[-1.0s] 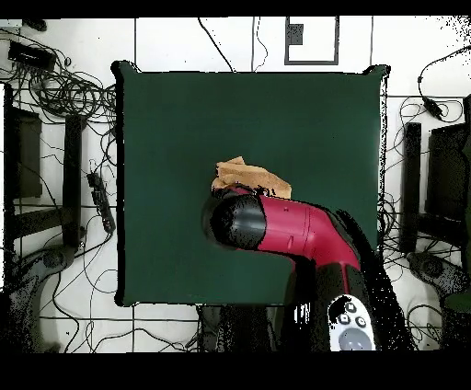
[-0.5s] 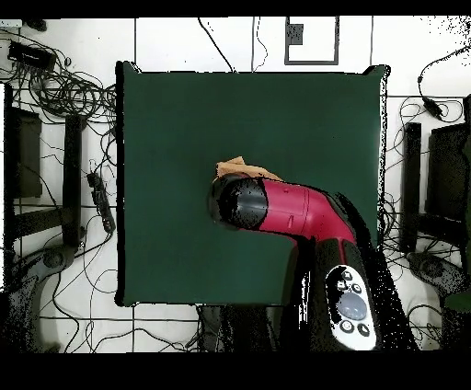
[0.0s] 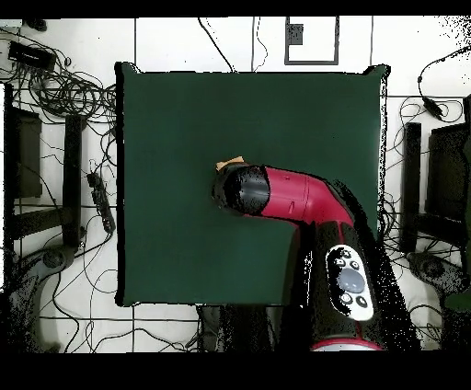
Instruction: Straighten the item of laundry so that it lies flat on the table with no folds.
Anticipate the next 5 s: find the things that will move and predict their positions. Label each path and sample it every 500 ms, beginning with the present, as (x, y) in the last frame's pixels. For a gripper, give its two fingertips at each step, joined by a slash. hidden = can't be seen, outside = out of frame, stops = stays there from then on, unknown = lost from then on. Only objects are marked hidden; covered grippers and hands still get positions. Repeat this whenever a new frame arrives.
gripper: (240, 176)/(255, 176) (245, 162)/(260, 163) (243, 154)/(258, 155) (237, 152)/(252, 154) (239, 152)/(253, 152) (238, 151)/(252, 151) (231, 157)/(245, 158) (226, 160)/(239, 160) stops

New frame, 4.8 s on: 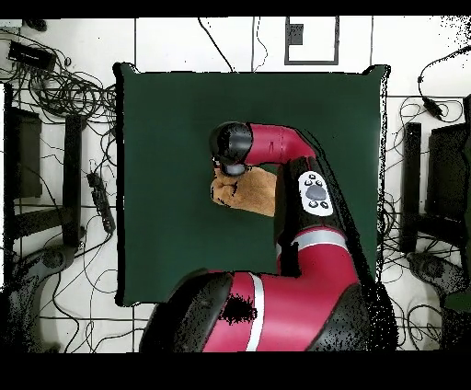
orange towel: (249, 188) (249, 188) (249, 189) (251, 190) (252, 190) (252, 185) (249, 183) (244, 186) (235, 194) (227, 197) (224, 196)
gripper: (224, 162)/(237, 161) (233, 163)/(233, 163) (233, 163)/(234, 163) (240, 164)/(240, 164) (251, 157)/(251, 157) (254, 150)/(255, 150) (252, 141)/(252, 141) (252, 148)/(252, 148) (212, 168)/(212, 168) (190, 188)/(190, 188) (193, 196)/(193, 195)

